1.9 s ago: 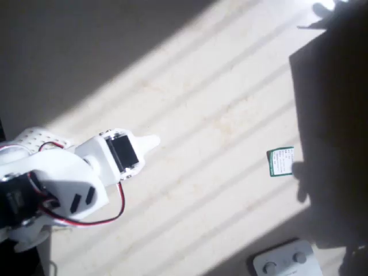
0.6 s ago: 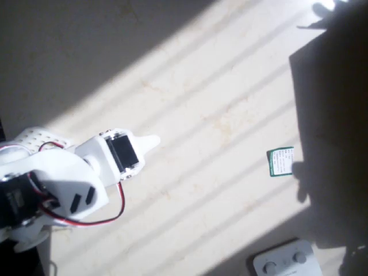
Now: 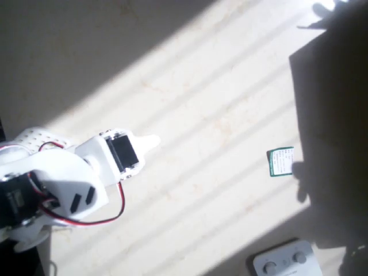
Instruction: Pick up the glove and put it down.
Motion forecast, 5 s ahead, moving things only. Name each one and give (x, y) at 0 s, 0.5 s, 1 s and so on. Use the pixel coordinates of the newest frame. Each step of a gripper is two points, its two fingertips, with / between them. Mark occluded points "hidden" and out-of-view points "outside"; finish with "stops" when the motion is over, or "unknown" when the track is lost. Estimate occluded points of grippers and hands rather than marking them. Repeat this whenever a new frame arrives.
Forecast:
gripper: (155, 142)/(155, 142) (158, 142)/(158, 142) (170, 143)/(170, 143) (239, 57)/(239, 57) outside outside outside outside outside outside outside

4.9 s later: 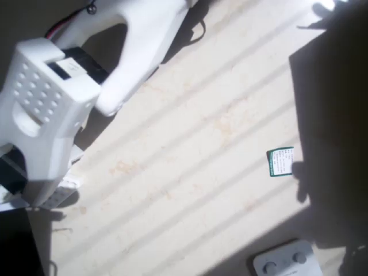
white work glove: hidden hidden hidden (313, 185) (305, 180) stops
gripper: outside (319, 5)/(323, 3) (327, 159)/(331, 158) (301, 200)/(304, 200) (287, 194)/(290, 193) (279, 192)/(305, 190) (307, 205)/(346, 203) (303, 98)/(344, 79) (281, 92)/(311, 78) (280, 92)/(290, 87) (282, 91)/(282, 91)

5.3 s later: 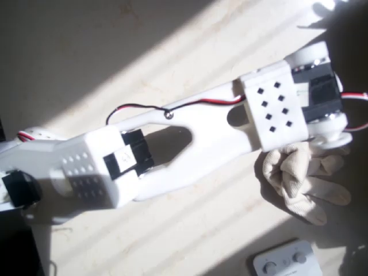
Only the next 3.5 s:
gripper: (282, 91)/(282, 91) (308, 88)/(308, 88) (228, 117)/(229, 117) (178, 132)/(178, 132) (169, 133)/(169, 133) (155, 137)/(155, 137) stops

